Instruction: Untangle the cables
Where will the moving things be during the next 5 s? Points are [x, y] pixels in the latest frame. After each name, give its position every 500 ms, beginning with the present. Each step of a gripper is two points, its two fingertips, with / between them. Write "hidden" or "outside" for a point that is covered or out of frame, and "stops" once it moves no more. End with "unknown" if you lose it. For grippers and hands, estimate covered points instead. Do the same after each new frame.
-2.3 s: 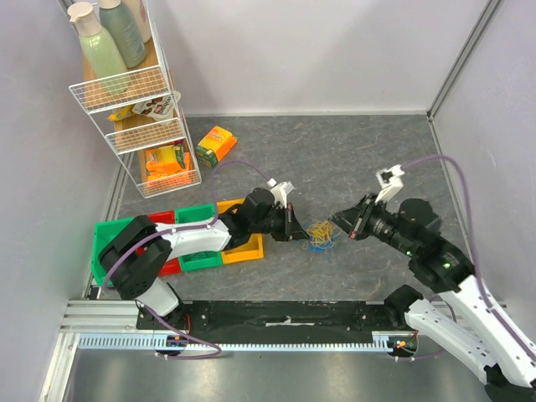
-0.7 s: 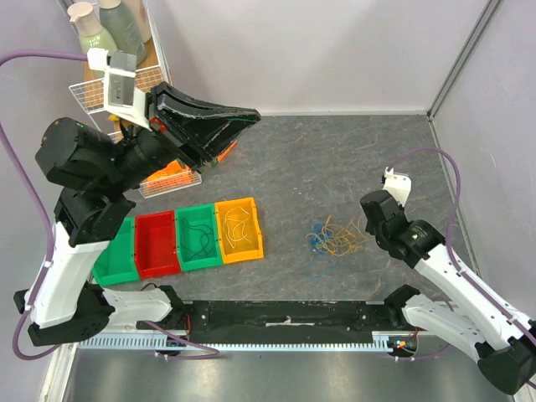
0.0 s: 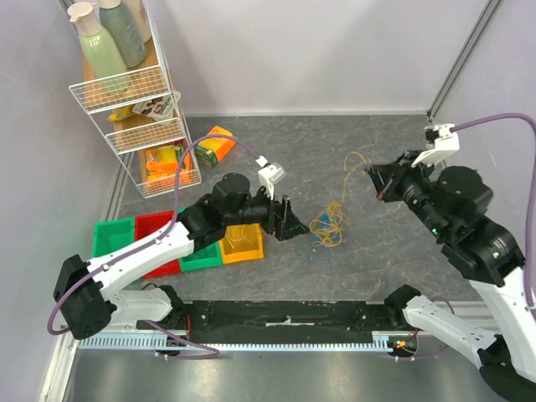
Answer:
yellow cable: [339, 201] [336, 194] [358, 188] [380, 183] [351, 183] [322, 207] [322, 215] [282, 195] [225, 183] [182, 201] [154, 240]
yellow cable: [327, 228] [335, 224] [327, 228] [320, 232] [316, 234] [315, 234] [315, 234] [314, 232] stops
yellow cable: [327, 230] [332, 228] [326, 231] [319, 235] [316, 236] stops
blue cable: [320, 237] [335, 234] [326, 232] [317, 230] [311, 230] [308, 232] [306, 232] [303, 231] stops
robot's left gripper: [295, 217]/[308, 229] [322, 204]/[333, 217] [322, 229]/[330, 233] [310, 235]/[321, 241] [296, 205]/[304, 225] [291, 196]/[305, 214] [316, 209]/[320, 218] [293, 203]/[293, 203] [225, 178]/[225, 178] [167, 186]/[167, 186] [141, 199]/[141, 199]
robot's right gripper: [366, 165]/[366, 165] [339, 149]/[339, 149] [371, 103]/[371, 103] [455, 62]/[455, 62] [349, 141]/[349, 141] [337, 171]/[337, 171] [332, 180]/[332, 180] [338, 188]/[338, 188] [314, 213]/[329, 202] [309, 218]/[323, 207] [311, 222]/[326, 210]

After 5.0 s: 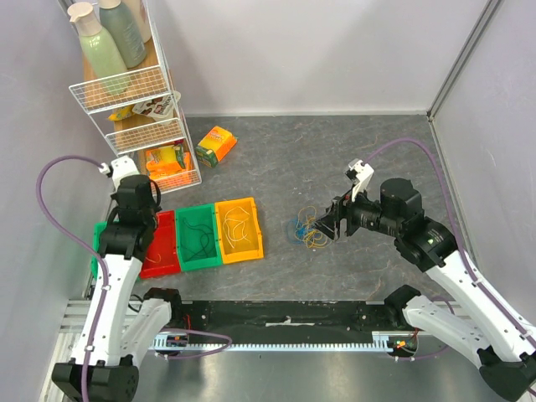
yellow cable: [313, 229] [313, 229] [313, 229] [313, 229] [314, 230] [315, 232] [315, 232] [316, 234] [333, 224] [370, 200] [408, 177]
yellow cable: [315, 236] [315, 236] [315, 236] [315, 236] [315, 236] [315, 236] [315, 236] [315, 237] [314, 229] [311, 209] [308, 191]
blue cable: [301, 230] [301, 230] [301, 230] [301, 230] [303, 230] [304, 233] [302, 235] [302, 235] [311, 228] [329, 211] [347, 196]
robot's left gripper: [140, 200]/[140, 200] [151, 226]/[151, 226] [161, 247]/[165, 237] [170, 219]/[181, 200] [283, 226]/[297, 229] [310, 220]/[318, 226] [315, 226]/[315, 226] [315, 226]/[315, 226] [299, 206]/[299, 206] [255, 167]/[255, 167] [266, 182]/[266, 182]
robot's right gripper: [312, 222]/[326, 210] [312, 224]/[326, 211] [312, 225]/[327, 212] [317, 232]/[335, 226] [326, 241]/[335, 240] [330, 225]/[333, 226] [321, 229]/[325, 230] [319, 227]/[324, 228] [333, 221]/[333, 221] [383, 205]/[383, 205] [485, 169]/[485, 169]

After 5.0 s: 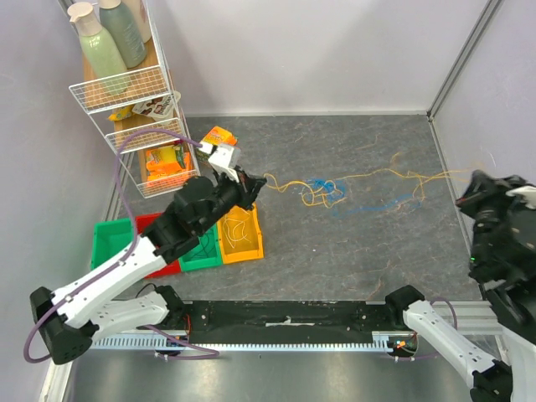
yellow cable: [406, 178] [481, 151] [471, 153] [342, 202] [320, 227] [308, 236] [305, 235] [302, 234] [301, 233] [294, 217] [258, 204]
yellow cable: [308, 190] [304, 233] [302, 260] stops
blue cable: [348, 194] [332, 241] [322, 271] stops
robot's left gripper: [266, 178]/[266, 178] [263, 226]/[263, 226] [286, 221]/[287, 221] [296, 205]/[304, 220] [299, 205]/[307, 226] [312, 210]/[317, 227] [280, 220]/[288, 244] [280, 243]/[286, 260] [287, 250]/[287, 252] [240, 199]/[240, 199] [227, 190]/[227, 190]
robot's right gripper: [480, 170]/[480, 170] outside [483, 134]/[483, 134] [358, 183]/[358, 183] [329, 211]/[329, 211] [321, 217]/[321, 217] [319, 214]/[319, 214] [320, 215]/[320, 215] [321, 214]/[321, 214] [341, 204]/[341, 204] [338, 205]/[338, 205]

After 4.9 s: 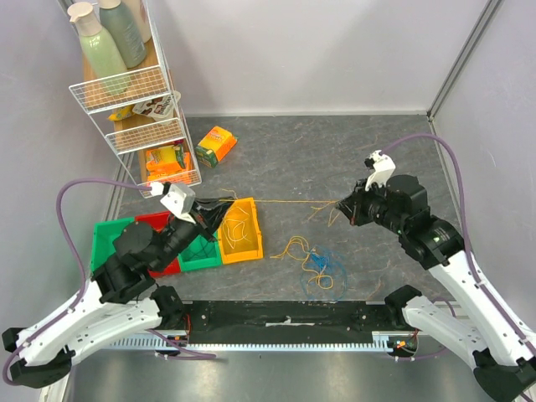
yellow cable: [289, 203] [194, 206] [228, 199] [198, 207] [164, 233] [160, 238] [159, 241] [159, 245] [160, 251] stops
robot's left gripper: [231, 195]/[231, 195] [197, 169]/[197, 169] [198, 162]/[198, 162] [171, 168]/[171, 168] [131, 175]/[131, 175] [147, 210]/[147, 210] [152, 224]/[152, 224] [151, 238]/[160, 220] [151, 239]/[160, 216] [147, 241]/[157, 218] [158, 232]/[173, 212]
robot's right gripper: [339, 203]/[339, 203] [347, 216]/[347, 216] [337, 216]/[342, 216] [335, 217]/[340, 216] [333, 218]/[339, 216] [331, 218]/[336, 216] [330, 218]/[335, 215] [330, 218]/[335, 216] [330, 220]/[335, 218] stops

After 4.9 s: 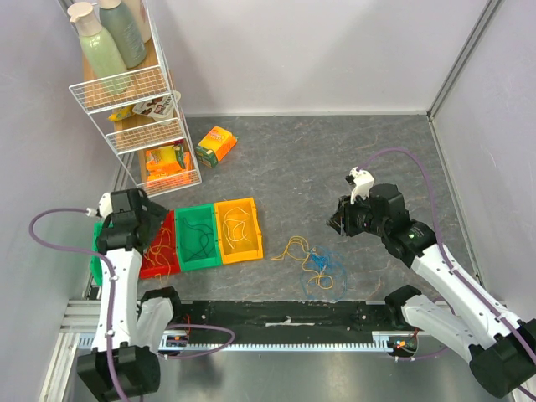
robot's left gripper: [152, 236]/[164, 214] [150, 250]/[156, 235] [156, 263]/[160, 249] [159, 262]/[165, 251] [163, 261]/[163, 261] [150, 231]/[150, 231] [164, 218]/[164, 218] [162, 229]/[163, 228] [162, 213]/[172, 196] [271, 219]/[281, 222] [303, 251]/[314, 258]
robot's right gripper: [328, 221]/[334, 219] [326, 223]/[332, 220] [324, 221]/[330, 218] [322, 221]/[328, 218] [322, 221]/[328, 218] [322, 221]/[328, 217] [322, 221]/[328, 218] [322, 221]/[327, 218] [319, 225]/[325, 222] [314, 258]/[320, 257] [322, 257]/[331, 257]

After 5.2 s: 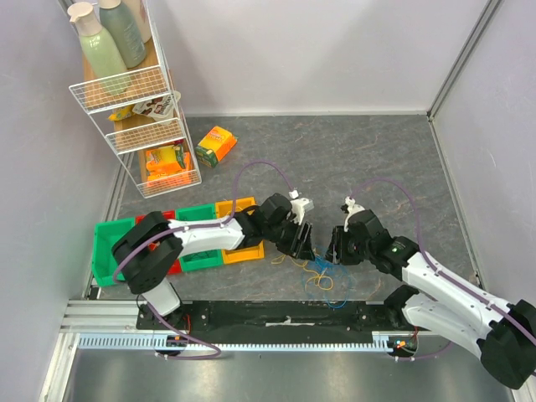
yellow cable: [305, 267] [301, 254] [294, 230] [291, 228] [296, 227] [287, 225] [259, 244] [269, 241] [275, 224] [297, 183] [322, 172]
blue cable: [325, 276] [321, 269] [315, 254] [309, 248] [300, 249] [295, 248] [276, 274] [270, 283] [272, 278] [281, 267] [284, 266]
robot's left gripper: [304, 253]/[314, 258] [312, 244]/[312, 244] [295, 212]/[295, 212] [268, 203]/[268, 203] [290, 203]/[290, 203] [273, 205]/[273, 205] [258, 204]/[258, 204] [273, 206]/[273, 206] [271, 208]/[271, 208] [277, 202]/[277, 202] [312, 152]/[312, 152]
robot's right gripper: [325, 258]/[333, 257] [323, 262]/[330, 261] [344, 246]/[344, 246] [362, 214]/[367, 216] [307, 237]/[322, 232] [319, 240]/[319, 240] [326, 224]/[341, 224] [278, 257]/[284, 240] [270, 247]/[270, 247] [368, 138]/[368, 138] [366, 172]/[368, 172]

